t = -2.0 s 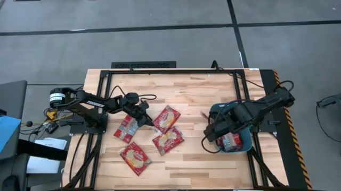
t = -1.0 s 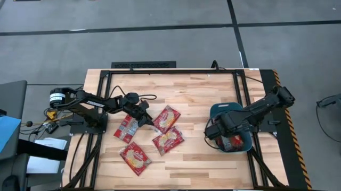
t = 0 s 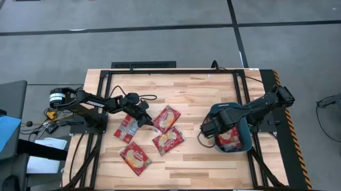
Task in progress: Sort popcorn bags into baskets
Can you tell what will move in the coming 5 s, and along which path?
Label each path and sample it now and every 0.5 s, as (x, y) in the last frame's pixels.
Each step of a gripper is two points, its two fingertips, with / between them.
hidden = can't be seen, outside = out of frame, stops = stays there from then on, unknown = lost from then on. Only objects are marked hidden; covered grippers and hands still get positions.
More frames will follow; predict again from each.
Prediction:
red popcorn bag: (166, 119) (166, 119) (164, 118) (163, 117) (162, 115) (165, 114) (181, 118) (190, 121) (194, 120) stops
robot's right gripper: (217, 131)/(221, 129) (178, 120)/(183, 117) (165, 125)/(172, 123) (166, 118)/(172, 118) (167, 115)/(170, 115) (169, 114)/(169, 114) (184, 112)/(184, 112) (181, 125)/(185, 121) (187, 130)/(193, 123) (189, 125)/(192, 118) (188, 127)/(192, 119)

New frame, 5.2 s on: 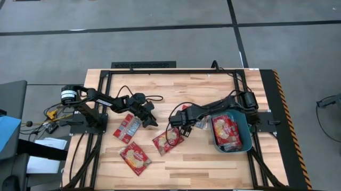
red popcorn bag: (194, 117) (194, 117) (195, 118) (196, 116) (210, 118) (222, 120) (224, 125) (226, 130) (226, 130) (225, 128) (224, 126)
robot's right gripper: (188, 125)/(192, 117) (188, 124)/(192, 116) (192, 124)/(195, 116) (191, 122)/(192, 122) (189, 121)/(189, 121) (221, 124)/(221, 124) (224, 128)/(224, 128) (220, 126)/(221, 125) (213, 128)/(219, 125) (178, 137)/(181, 129) (176, 152)/(174, 143)

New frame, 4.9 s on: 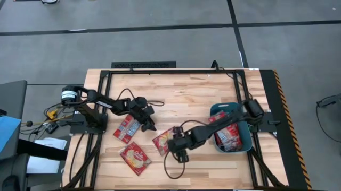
red popcorn bag: (224, 126) (224, 126) (224, 126) (225, 126) (226, 127) (226, 129) (227, 130) (227, 131) stops
red popcorn bag: (168, 141) (167, 141) (167, 137) (173, 130) (192, 128) (218, 125) (221, 127) (224, 128) (225, 130) stops
robot's right gripper: (174, 151)/(173, 142) (176, 148)/(174, 140) (174, 139)/(174, 136) (176, 136)/(176, 136) (193, 133)/(193, 133) (218, 129)/(218, 129) (217, 136)/(217, 136) (217, 137)/(219, 136) (216, 133)/(220, 132) (209, 128)/(212, 126) (208, 123)/(208, 123)

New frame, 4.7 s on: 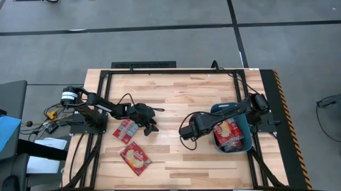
red popcorn bag with blue label: (127, 129) (127, 129) (127, 129) (127, 129) (127, 129) (127, 129) (127, 129) (126, 129) (117, 130) (114, 130) (126, 130)
robot's left gripper: (157, 123)/(159, 130) (157, 123)/(159, 130) (157, 122)/(159, 129) (157, 122)/(159, 129) (157, 122)/(159, 128) (157, 122)/(159, 128) (157, 121)/(159, 128) (148, 128)/(149, 134) (130, 116)/(134, 124) (116, 115)/(121, 121) (130, 124)/(130, 124)
robot's right gripper: (207, 128)/(207, 128) (213, 113)/(213, 113) (203, 123)/(203, 123) (212, 126)/(212, 126) (205, 127)/(205, 127) (211, 126)/(212, 126) (215, 122)/(216, 122) (210, 117)/(211, 115) (207, 116)/(209, 114) stops

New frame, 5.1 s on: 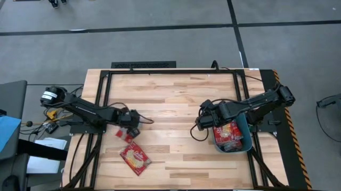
red popcorn bag with blue label: (128, 130) (136, 128) (144, 126) (153, 124) (162, 122) (165, 122) (168, 121) (170, 123) (171, 124) (171, 126) (184, 128)
robot's left gripper: (137, 123)/(137, 123) (158, 121)/(158, 121) (133, 120)/(133, 121) (145, 125)/(146, 128) (153, 127)/(154, 130) (157, 121)/(158, 122) (160, 125)/(160, 125) (161, 126)/(161, 126) (161, 127)/(161, 127) (159, 119)/(159, 119) (157, 115)/(157, 115)
robot's right gripper: (206, 114)/(208, 112) (203, 115)/(205, 113) (201, 115)/(204, 113) (186, 119)/(188, 117) (175, 131)/(175, 123) (172, 129)/(171, 119) (172, 129)/(171, 120) (174, 128)/(172, 120) (174, 125)/(174, 125) (175, 130)/(175, 130) (188, 127)/(188, 127)

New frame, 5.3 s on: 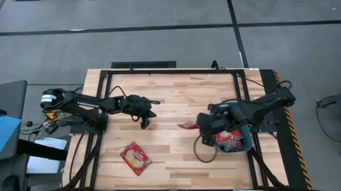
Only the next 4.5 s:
red popcorn bag with blue label: (193, 126) (214, 131) (216, 130) (218, 129) (219, 129) (215, 127) (219, 126) stops
robot's right gripper: (200, 127)/(200, 126) (220, 135)/(220, 135) (225, 136)/(226, 135) (223, 135)/(224, 134) (227, 132)/(228, 131) (215, 138)/(216, 136) (204, 147)/(208, 141) (210, 141)/(212, 135) (213, 135)/(216, 131) (213, 129)/(215, 127)

